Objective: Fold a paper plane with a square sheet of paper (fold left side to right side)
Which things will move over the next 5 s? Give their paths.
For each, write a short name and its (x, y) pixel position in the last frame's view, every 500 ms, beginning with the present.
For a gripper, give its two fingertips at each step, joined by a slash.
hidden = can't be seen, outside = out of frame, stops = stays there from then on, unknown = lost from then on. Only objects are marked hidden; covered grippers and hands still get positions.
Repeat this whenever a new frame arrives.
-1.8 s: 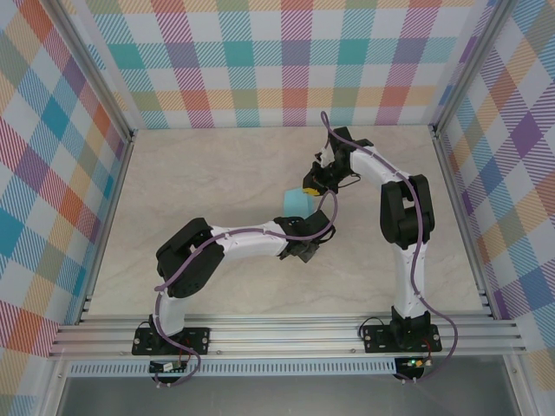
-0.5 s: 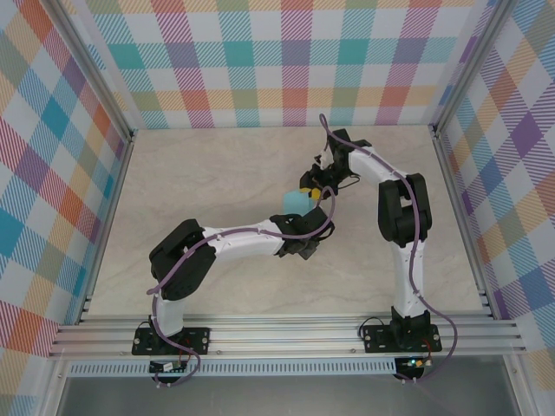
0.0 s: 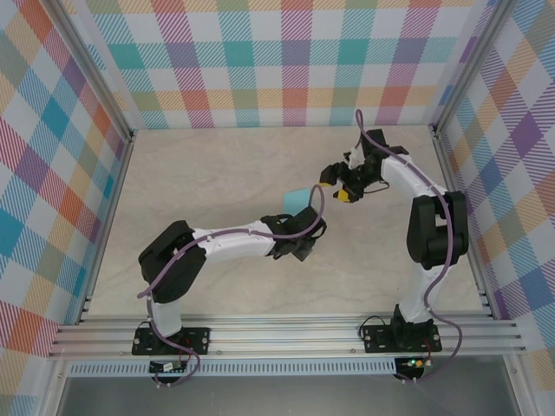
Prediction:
robot's left gripper: (300, 238)/(303, 241) (293, 233)/(304, 241) (278, 223)/(294, 234) (278, 222)/(294, 233) (279, 223)/(296, 235) (295, 229)/(311, 246) (296, 230)/(313, 249) (295, 232)/(307, 246) (300, 238)/(305, 244) (302, 242)/(303, 242) (298, 238)/(299, 239)
robot's right gripper: (319, 185)/(333, 196) (316, 205)/(329, 217) (306, 213)/(317, 223) (303, 215)/(313, 224) (302, 216)/(309, 222) (299, 209)/(306, 216) (296, 209)/(303, 215) (296, 208)/(303, 215) (297, 209)/(304, 215) (297, 208)/(307, 215) (314, 188)/(325, 197)

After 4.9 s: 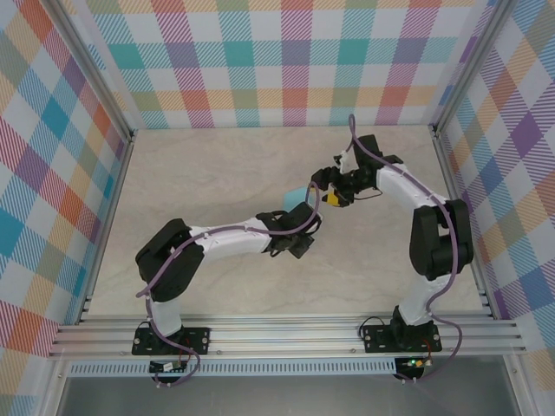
robot's left gripper: (299, 238)/(300, 239) (291, 234)/(292, 235) (291, 228)/(292, 228) (284, 232)/(285, 232) (284, 230)/(284, 230) stops
robot's right gripper: (309, 189)/(322, 199) (320, 220)/(324, 223) (309, 239)/(309, 240) stops

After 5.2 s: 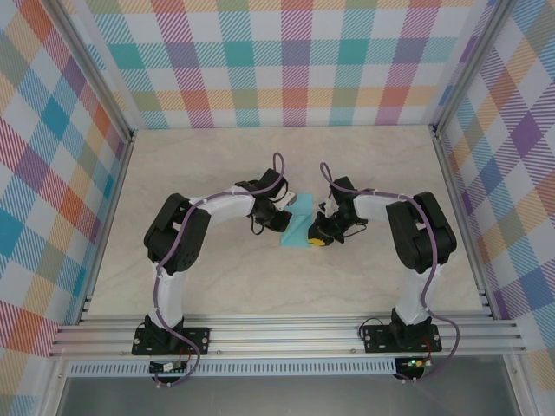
robot's left gripper: (283, 227)/(283, 227) (283, 227)/(283, 227) (283, 227)/(283, 227) (283, 227)/(283, 227) (283, 227)/(283, 227) (283, 227)/(283, 227) (279, 225)/(284, 228) (282, 222)/(289, 225) (289, 237)/(296, 238) (286, 243)/(292, 243) (280, 248)/(286, 250)
robot's right gripper: (308, 242)/(309, 243) (309, 230)/(310, 231) (294, 218)/(295, 218) (293, 222)/(294, 222) stops

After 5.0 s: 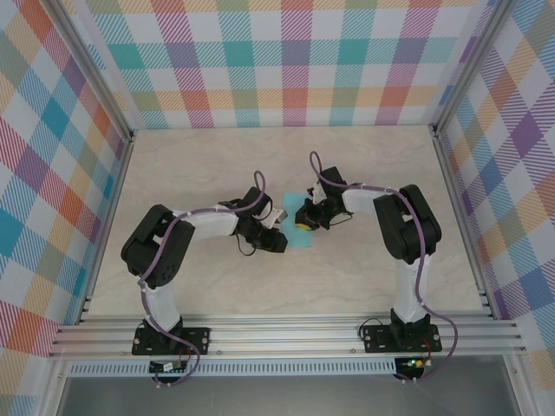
robot's left gripper: (280, 249)/(285, 250) (287, 238)/(292, 239) (285, 243)/(289, 244) (285, 243)/(288, 243) (285, 243)/(287, 244) (285, 243)/(287, 243) (285, 243)/(287, 244) (284, 243)/(287, 244) (274, 249)/(279, 250) (275, 228)/(286, 229) (286, 220)/(289, 220)
robot's right gripper: (295, 225)/(296, 226) (295, 225)/(296, 226) (296, 226)/(296, 226) (294, 232)/(294, 232) (290, 236)/(290, 236) (293, 235)/(293, 235) (305, 226)/(305, 226) (312, 222)/(312, 222) (309, 219)/(313, 220) (318, 204)/(332, 209) (312, 214)/(323, 220)

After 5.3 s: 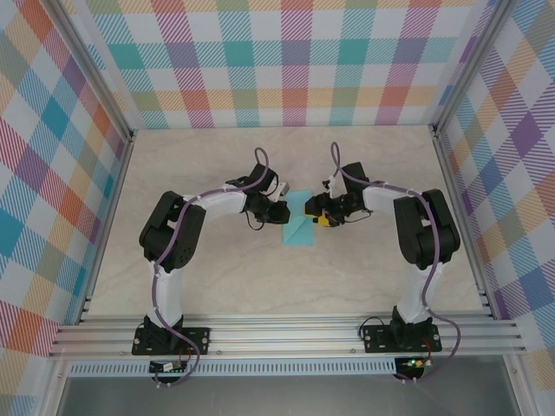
light blue paper: (298, 218) (297, 203) (296, 178) (294, 153) (295, 154) (290, 164) (276, 189) (271, 209) (271, 218) stops
robot's left gripper: (285, 220)/(287, 220) (275, 217)/(286, 218) (259, 180)/(276, 175) (285, 177)/(292, 174) (284, 174)/(285, 173) (275, 188)/(275, 188) (262, 205)/(262, 205) (278, 230)/(282, 232) (278, 223)/(295, 227) (238, 224)/(255, 216) (247, 225)/(261, 216)
robot's right gripper: (303, 215)/(313, 221) (300, 216)/(300, 216) (313, 173)/(313, 173) (301, 158)/(301, 158) (303, 158)/(303, 158) (320, 164)/(333, 167) (353, 186)/(382, 195) (356, 189)/(385, 198) (337, 195)/(359, 205) (279, 196)/(295, 202) (268, 193)/(283, 200)

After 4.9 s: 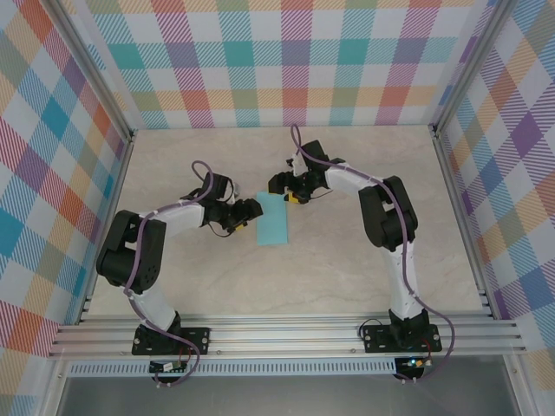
robot's left gripper: (247, 223)/(261, 214) (248, 227)/(260, 219) (251, 226)/(261, 219) (260, 223)/(266, 218) (261, 222)/(261, 222) (261, 223)/(261, 223) (261, 225)/(261, 225) (261, 225)/(261, 225) (261, 223)/(261, 223) (260, 226)/(260, 225) (251, 223)/(256, 220)
robot's right gripper: (269, 193)/(284, 199) (268, 194)/(284, 199) (269, 195)/(284, 200) (268, 195)/(284, 200) (274, 198)/(292, 201) (275, 241)/(292, 231) (260, 253)/(274, 234) (258, 246)/(267, 233) (260, 241)/(264, 236) (262, 239)/(262, 239) (265, 238)/(265, 238)

